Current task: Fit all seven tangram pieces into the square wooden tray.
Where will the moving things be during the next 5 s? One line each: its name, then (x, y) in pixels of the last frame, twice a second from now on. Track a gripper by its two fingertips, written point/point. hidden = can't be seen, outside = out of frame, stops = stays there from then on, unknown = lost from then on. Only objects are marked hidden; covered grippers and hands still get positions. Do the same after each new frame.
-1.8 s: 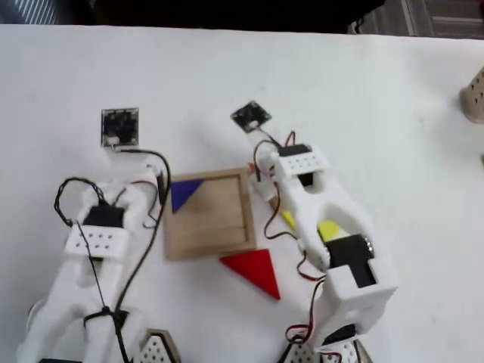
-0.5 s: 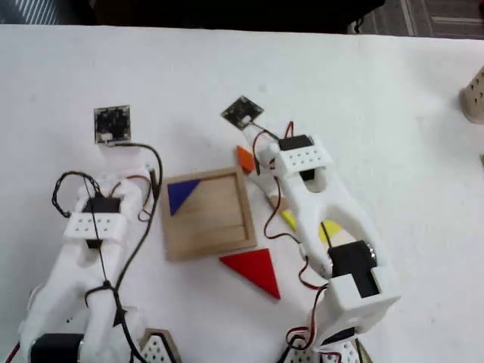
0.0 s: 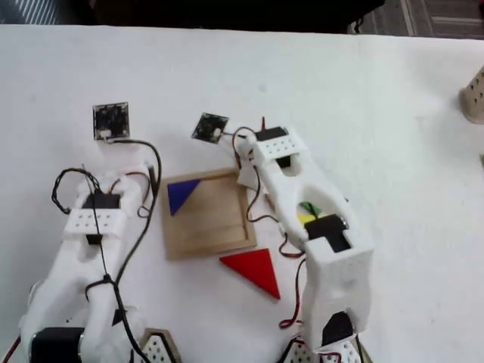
orange parallelogram: (253, 166) (253, 167) (258, 182) (236, 206) (227, 210) stops
left gripper: (144, 178)/(154, 178) (143, 178)/(152, 178) (143, 178)/(152, 178) (139, 172)/(148, 172) (138, 171)/(147, 171) (138, 171)/(147, 171) (138, 171)/(147, 171) (165, 189)/(173, 190) (199, 211)/(206, 215) (232, 234)/(239, 239) (243, 228)/(249, 234)
right gripper: (244, 178)/(264, 163) (246, 171)/(261, 161) (248, 182)/(264, 172) (227, 214)/(242, 200) (219, 221)/(234, 205) (229, 214)/(244, 199) (225, 223)/(239, 208) (241, 219)/(255, 207) (264, 210)/(276, 202) (287, 201)/(298, 198) (292, 200)/(302, 197)

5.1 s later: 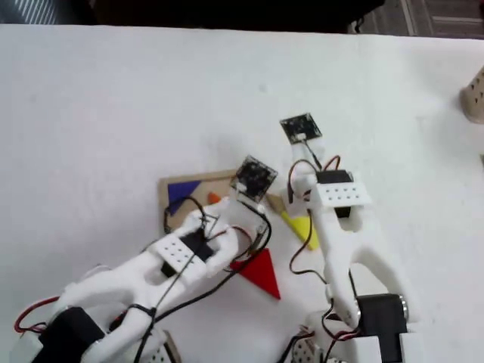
orange parallelogram: (225, 210) (225, 210) (222, 210) (219, 211) (216, 213) (216, 213) (214, 211) (211, 208) (213, 209) (212, 213) (210, 219)
left gripper: (244, 225)/(250, 231) (235, 217)/(244, 222) (231, 214)/(240, 219) (219, 212)/(228, 217) (206, 210)/(216, 215) (207, 208)/(216, 213) (186, 198)/(195, 201) (130, 175)/(139, 175) (113, 163)/(122, 161) stops
right gripper: (292, 200)/(302, 197) (292, 200)/(302, 197) (292, 200)/(302, 197) (292, 200)/(302, 197) (292, 200)/(302, 197) (292, 200)/(302, 197) (276, 208)/(286, 203) (237, 226)/(246, 218) (211, 225)/(225, 206) (203, 220)/(218, 204) (199, 227)/(214, 209)

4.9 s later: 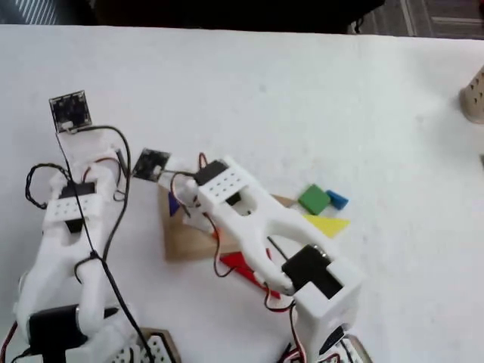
orange parallelogram: (210, 219) (211, 220) (210, 219) (202, 219) (191, 225) (212, 219) (216, 207) (217, 200) (217, 198) (219, 198) (224, 199)
large red triangle: (255, 269) (255, 269) (255, 269) (255, 269) (255, 269) (256, 281) stops
right gripper: (198, 225)/(213, 209) (201, 234)/(215, 213) (199, 234)/(213, 213) (191, 232)/(203, 210) (181, 240)/(193, 216) (202, 236)/(216, 213) (219, 224)/(226, 198) (225, 223)/(229, 179) (222, 234)/(228, 183) (220, 230)/(230, 191) (220, 216)/(232, 191)

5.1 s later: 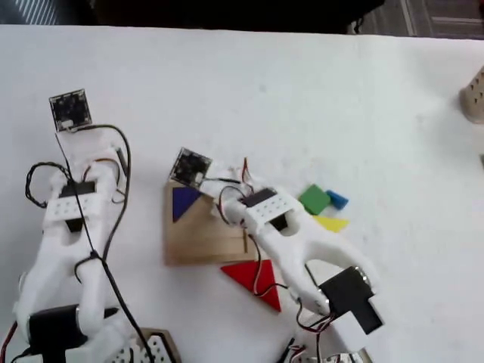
orange parallelogram: (225, 199) (228, 201) (223, 207) (218, 211) (212, 214) (206, 223) (202, 230) (201, 230) (201, 230) (198, 230) (190, 229)
left gripper: (113, 161)/(123, 160) (113, 161)/(123, 160) (113, 161)/(123, 160) (113, 161)/(123, 160) (113, 161)/(123, 160) (113, 161)/(123, 160) (123, 167)/(132, 166) (172, 194)/(181, 197) (218, 234)/(226, 238) (211, 236)/(220, 240) (200, 231)/(209, 235)
right gripper: (220, 213)/(232, 191) (223, 210)/(238, 195) (224, 219)/(237, 203) (223, 223)/(234, 209) (219, 223)/(229, 213) (216, 225)/(226, 216) (223, 223)/(232, 215) (268, 200)/(278, 196) (266, 196)/(275, 191) stops

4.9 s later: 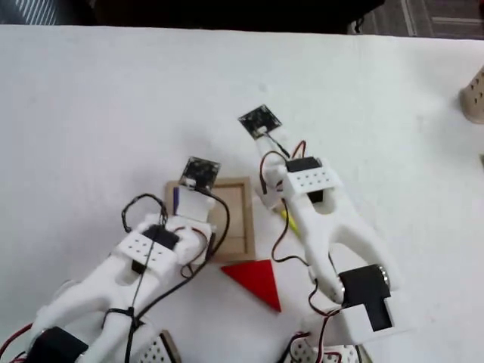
orange parallelogram: (190, 229) (188, 229) (185, 229) (181, 230) stops
small brown triangle: (279, 202) (279, 202) (279, 202) (279, 202) (279, 202) (279, 202) (279, 202) (279, 202) (279, 202) (287, 212) (291, 218)
left gripper: (200, 233)/(209, 237) (203, 224)/(212, 228) (193, 219)/(202, 222) (184, 214)/(193, 217) (172, 210)/(181, 213) (150, 197)/(160, 197) (143, 186)/(152, 186) stops
right gripper: (266, 196)/(275, 191) (266, 196)/(275, 191) (266, 196)/(275, 191) (266, 196)/(275, 191) (275, 197)/(284, 194) (289, 199)/(300, 195) (290, 203)/(304, 198) (280, 205)/(302, 194) (270, 208)/(299, 190) (272, 207)/(305, 190) (276, 212)/(308, 195)

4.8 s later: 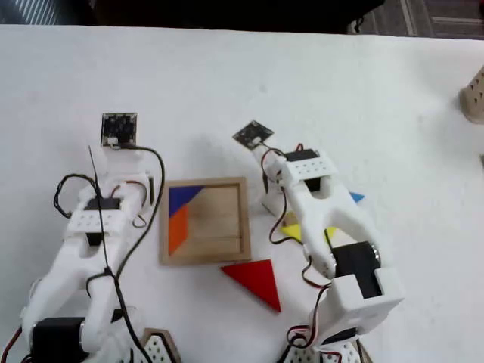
small brown triangle: (291, 218) hidden hidden hidden hidden hidden (232, 228) hidden hidden (216, 222) hidden
large yellow triangle: (313, 234) (318, 239) (322, 245) (323, 246) (326, 246) (331, 247) stops
left gripper: (143, 186)/(152, 186) (143, 186)/(152, 186) (143, 186)/(152, 186) (143, 186)/(152, 186) (143, 186)/(152, 186) (140, 186)/(149, 186) (136, 185)/(145, 185) (141, 186)/(150, 186) (153, 188)/(162, 189) (174, 195)/(183, 198) (217, 226)/(226, 231)
right gripper: (273, 207)/(308, 190) (281, 219)/(308, 203) (290, 231)/(308, 215) (290, 233)/(307, 218) (286, 230)/(302, 217) (260, 227)/(276, 215) (216, 230)/(234, 214) (215, 225)/(235, 207) (254, 205)/(274, 194) (289, 187)/(308, 183) (299, 184)/(318, 182)

